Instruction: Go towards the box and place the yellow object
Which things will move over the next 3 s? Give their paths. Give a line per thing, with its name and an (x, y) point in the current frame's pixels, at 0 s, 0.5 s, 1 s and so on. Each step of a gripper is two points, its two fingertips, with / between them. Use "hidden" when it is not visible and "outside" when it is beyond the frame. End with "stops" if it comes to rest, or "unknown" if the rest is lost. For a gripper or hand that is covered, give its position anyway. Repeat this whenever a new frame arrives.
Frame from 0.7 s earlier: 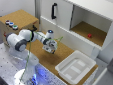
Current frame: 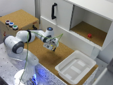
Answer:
yellow object: (52, 46) (58, 48) (64, 50) (68, 51) hidden hidden (76, 64)
gripper: (53, 46)/(51, 45) (58, 43)/(55, 43) (65, 47)/(63, 47) (72, 52)/(69, 52) (78, 60)/(75, 59) (79, 63)/(76, 63) (79, 64)/(76, 63)

